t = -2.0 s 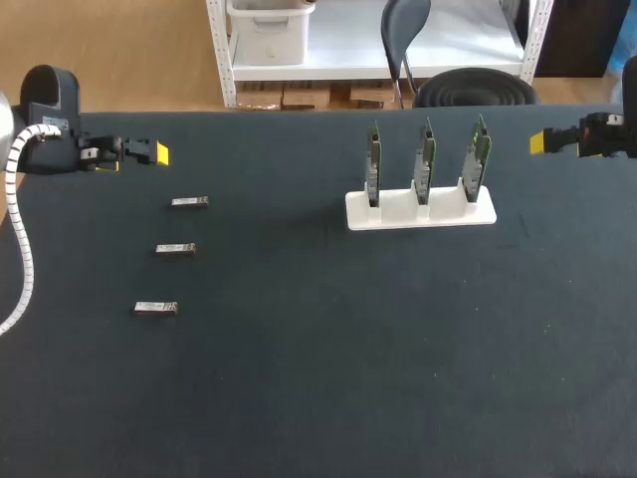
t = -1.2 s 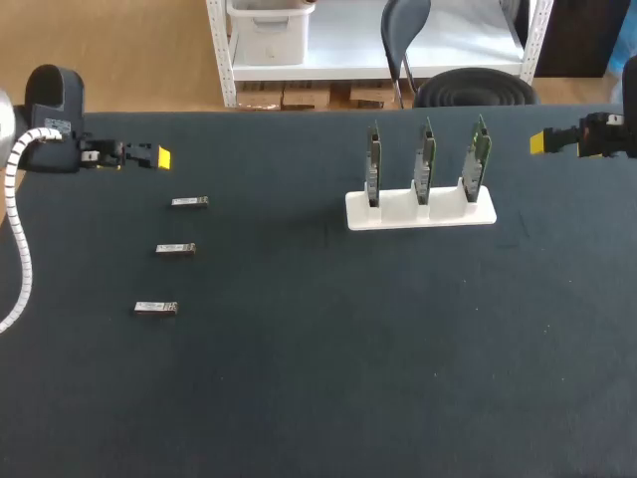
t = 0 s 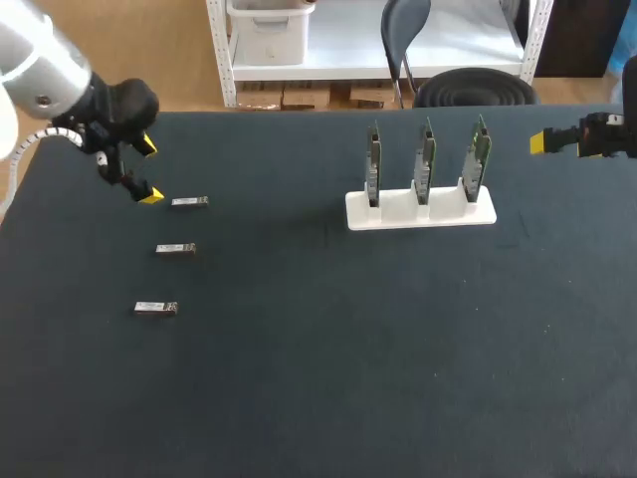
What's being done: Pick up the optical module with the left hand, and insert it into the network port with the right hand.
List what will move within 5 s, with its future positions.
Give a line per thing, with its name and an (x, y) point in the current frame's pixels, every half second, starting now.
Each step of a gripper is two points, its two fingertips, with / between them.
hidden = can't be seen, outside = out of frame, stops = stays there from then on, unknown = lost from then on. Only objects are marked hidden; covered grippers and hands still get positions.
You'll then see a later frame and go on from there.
silver optical module: (189, 202) (189, 202) (189, 202) (189, 202) (189, 202) (189, 202) (190, 205) (183, 159) (175, 74) (220, 67) (266, 61)
robot's left gripper: (151, 154)/(157, 197) (167, 175)/(168, 218) (172, 180)/(172, 222) (176, 183)/(175, 224) (178, 186)/(176, 226) (180, 198)/(178, 224) (179, 207)/(179, 213) (173, 166)/(175, 170) (168, 86)/(172, 90) (206, 70)/(211, 74) (267, 77)/(269, 82)

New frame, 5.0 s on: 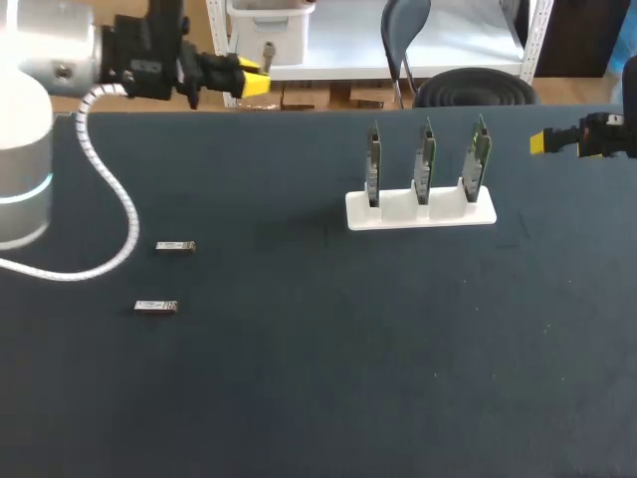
silver optical module: (266, 61) (323, 68) (369, 85) (386, 82) (384, 86) (379, 90) stops
robot's left gripper: (267, 77)/(269, 82) (328, 84)/(328, 90) (373, 97)/(373, 104) (387, 93)/(387, 99) (381, 98)/(381, 103) (379, 101)/(379, 106) stops
robot's right gripper: (535, 148)/(579, 151) (535, 148)/(579, 151) (535, 148)/(579, 151) (535, 148)/(579, 151) (535, 148)/(579, 151) (535, 148)/(579, 151) (530, 135)/(573, 130) (488, 106)/(522, 81) (435, 104)/(450, 66) (416, 106)/(413, 68) (405, 104)/(390, 74)

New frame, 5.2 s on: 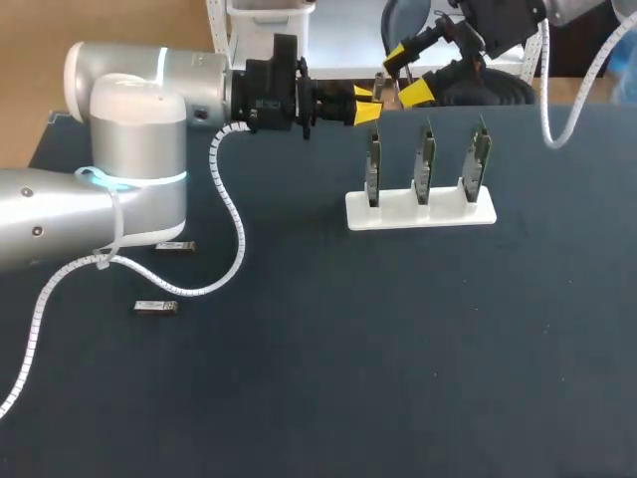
silver optical module: (378, 91) (378, 91) (378, 91) (378, 91) (378, 95) (378, 101) (380, 105) (384, 106) stops
robot's left gripper: (378, 103)/(379, 108) (378, 103)/(379, 108) (378, 103)/(379, 108) (378, 103)/(379, 108) (379, 106)/(380, 111) (375, 95)/(379, 119) (355, 102)/(362, 138) (351, 124)/(355, 159) (350, 131)/(354, 165) (353, 135)/(355, 169) (353, 137)/(356, 170)
robot's right gripper: (400, 97)/(385, 68) (387, 97)/(376, 68) (382, 98)/(374, 68) (379, 97)/(375, 74) (380, 91)/(379, 86) (381, 95)/(379, 91) (384, 96)/(383, 91) (388, 95)/(387, 91) (389, 94)/(388, 90) (393, 95)/(392, 90) (394, 98)/(393, 93)

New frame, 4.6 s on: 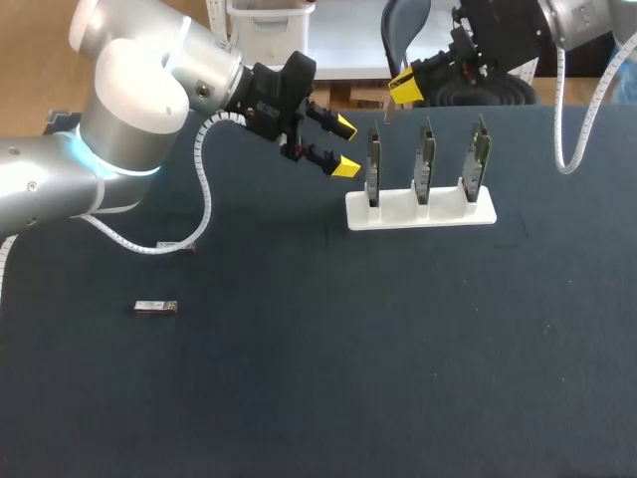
silver optical module: (390, 106) (387, 108) (384, 111) (380, 113) (376, 116) (376, 118) (375, 122) (375, 133) (374, 143) stops
robot's right gripper: (393, 95)/(393, 90) (393, 98)/(392, 93) (387, 103)/(385, 97) (380, 107)/(378, 102) (377, 109)/(376, 103) (377, 112)/(375, 106) (376, 114)/(375, 108) (375, 119)/(374, 114) (375, 124)/(372, 102) (379, 118)/(376, 106) (374, 119)/(374, 119)

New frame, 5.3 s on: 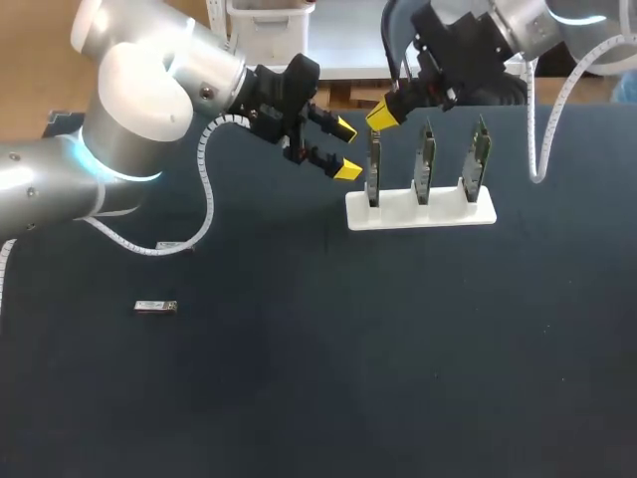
robot's right gripper: (371, 123)/(371, 123) (371, 129)/(371, 129) (370, 122)/(370, 122) (372, 123)/(372, 122) (372, 127)/(372, 126) (371, 124)/(371, 124) (407, 99)/(407, 99) (453, 108)/(453, 108) (455, 117)/(455, 117) (453, 118)/(452, 115) (457, 130)/(448, 107)

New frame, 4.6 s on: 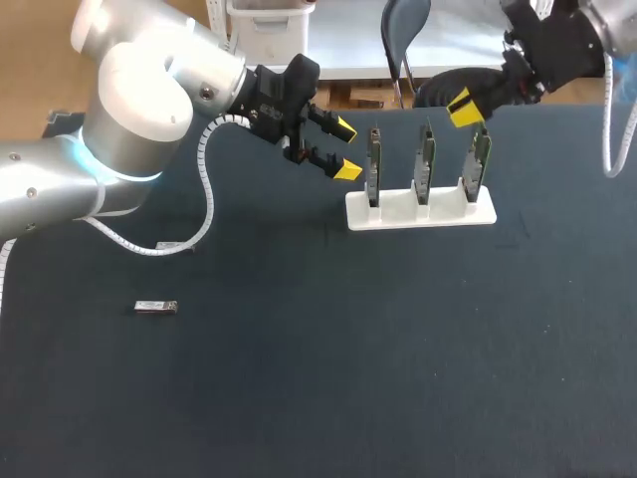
robot's left gripper: (353, 138)/(357, 172) (350, 135)/(353, 171) (292, 142)/(294, 182) (201, 177)/(202, 223) (161, 209)/(156, 260) (161, 223)/(151, 271) (164, 225)/(154, 272) (170, 227)/(159, 272) (170, 230)/(158, 273) (171, 235)/(159, 276) (169, 251)/(166, 260)
robot's right gripper: (453, 120)/(451, 114) (458, 132)/(448, 105) stops

